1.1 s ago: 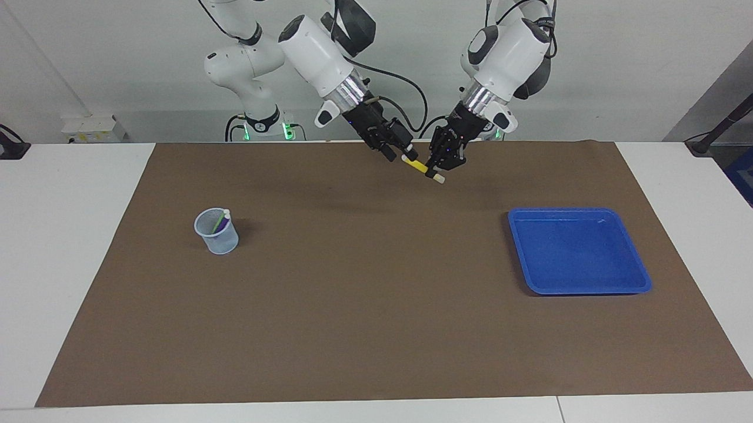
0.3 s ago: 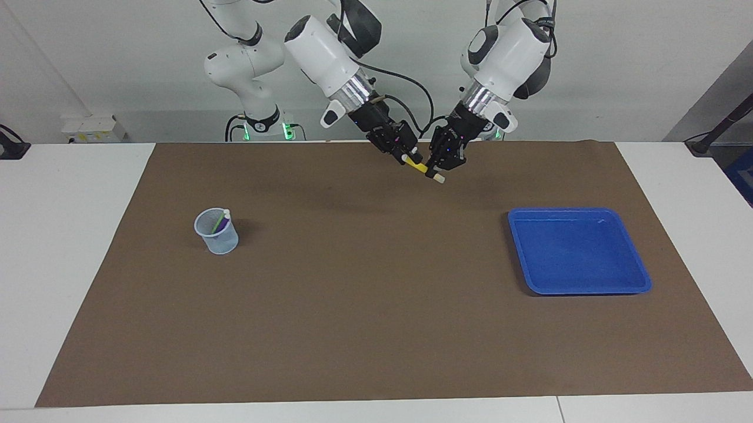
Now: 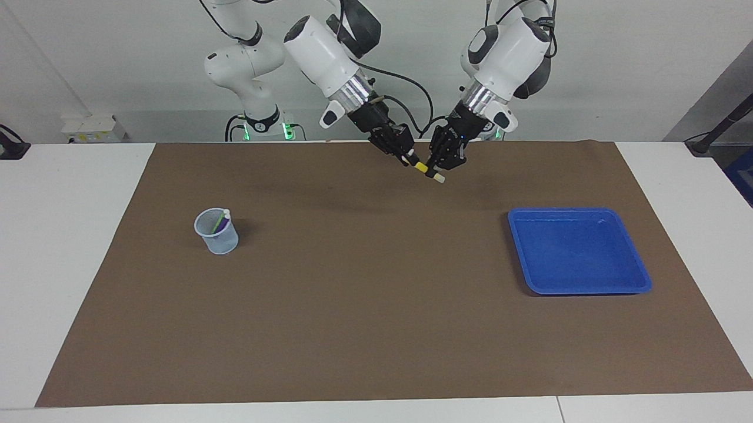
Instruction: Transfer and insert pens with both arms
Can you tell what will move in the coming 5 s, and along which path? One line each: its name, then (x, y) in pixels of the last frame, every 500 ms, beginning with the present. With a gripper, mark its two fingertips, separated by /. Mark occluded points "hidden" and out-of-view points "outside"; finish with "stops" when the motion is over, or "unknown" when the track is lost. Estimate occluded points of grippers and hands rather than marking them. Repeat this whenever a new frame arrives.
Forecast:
yellow pen: (424, 169) (425, 170) (421, 171) (398, 175) (342, 183) (286, 183) (243, 193) (217, 208) (215, 217) (220, 231) (220, 236)
robot's left gripper: (429, 176)/(427, 172) (430, 177)/(428, 173) (432, 179)/(426, 168) (439, 178)/(429, 158) (486, 180)/(486, 164) (535, 172)/(547, 161) (556, 165)/(582, 159) (567, 166)/(596, 161) (557, 171)/(590, 168) (570, 165)/(607, 162) (570, 167)/(608, 164)
robot's right gripper: (410, 164)/(417, 164) (410, 165)/(415, 165) (409, 166)/(414, 166) (388, 174)/(394, 174) (337, 186)/(344, 185) (279, 185)/(286, 183) (229, 196)/(236, 192) (214, 208)/(220, 204) (212, 213)/(219, 209) (212, 214)/(223, 208) (205, 215)/(229, 201)

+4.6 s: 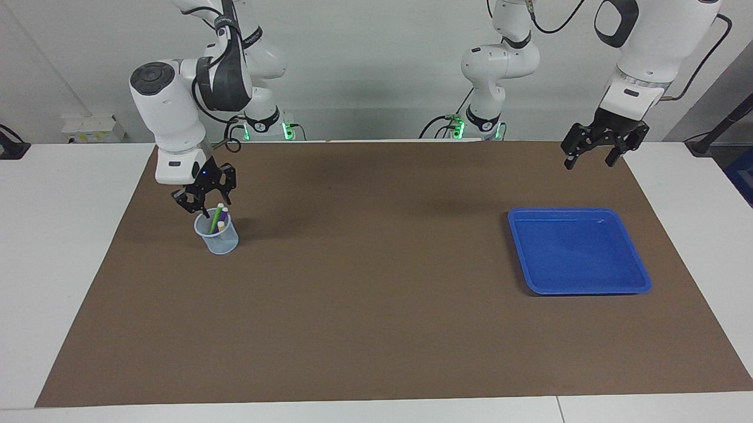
robot's right gripper: (209, 216)/(227, 205) (205, 210)/(230, 195) (188, 185)/(226, 169) (183, 160)/(223, 145) (196, 159)/(237, 149) (199, 164)/(241, 154) (192, 174)/(234, 165) (194, 174)/(236, 166) (193, 175)/(235, 167) (186, 175)/(229, 168) (183, 174)/(226, 168)

